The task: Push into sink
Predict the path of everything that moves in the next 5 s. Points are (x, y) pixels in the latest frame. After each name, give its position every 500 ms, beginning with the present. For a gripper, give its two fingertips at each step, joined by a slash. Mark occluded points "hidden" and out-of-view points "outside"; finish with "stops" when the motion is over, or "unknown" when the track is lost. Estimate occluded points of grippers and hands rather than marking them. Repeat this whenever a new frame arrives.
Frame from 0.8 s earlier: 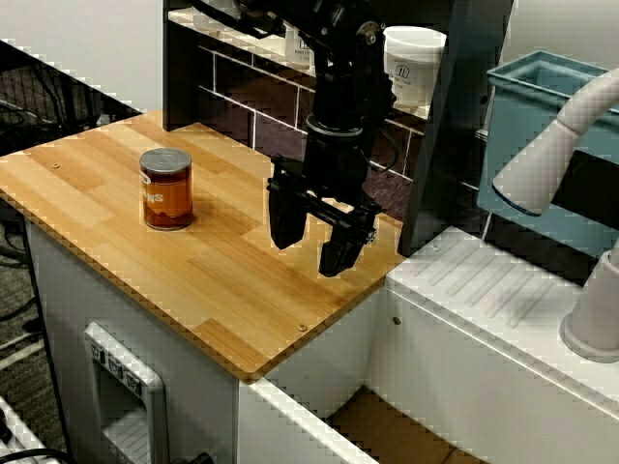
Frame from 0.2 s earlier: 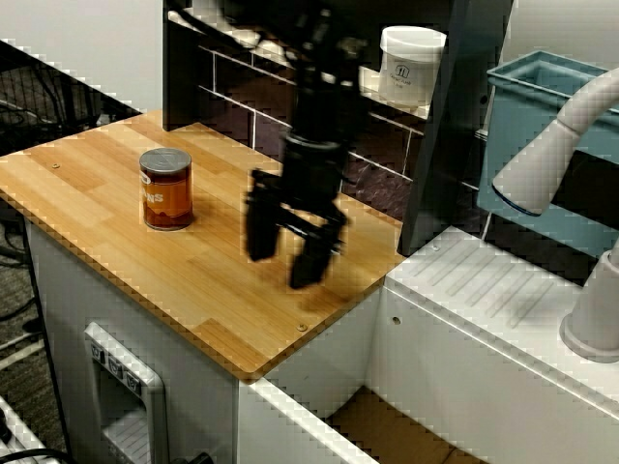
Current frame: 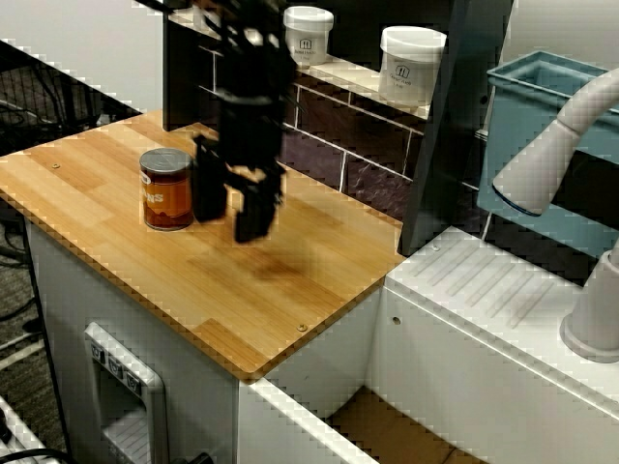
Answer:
orange can of beans: (166, 189) (166, 189) (166, 189) (166, 189) (166, 189) (166, 189) (166, 189) (166, 189) (168, 190) (203, 209) (258, 238)
black robot gripper: (211, 218)/(246, 239) (139, 156)/(171, 171) (113, 148)/(143, 162) (86, 140)/(115, 153) (64, 155)/(91, 172) (77, 137)/(109, 147) (98, 130)/(131, 137) (102, 149)/(132, 161) (97, 166)/(126, 181) (137, 191)/(169, 206) (197, 231)/(233, 245)

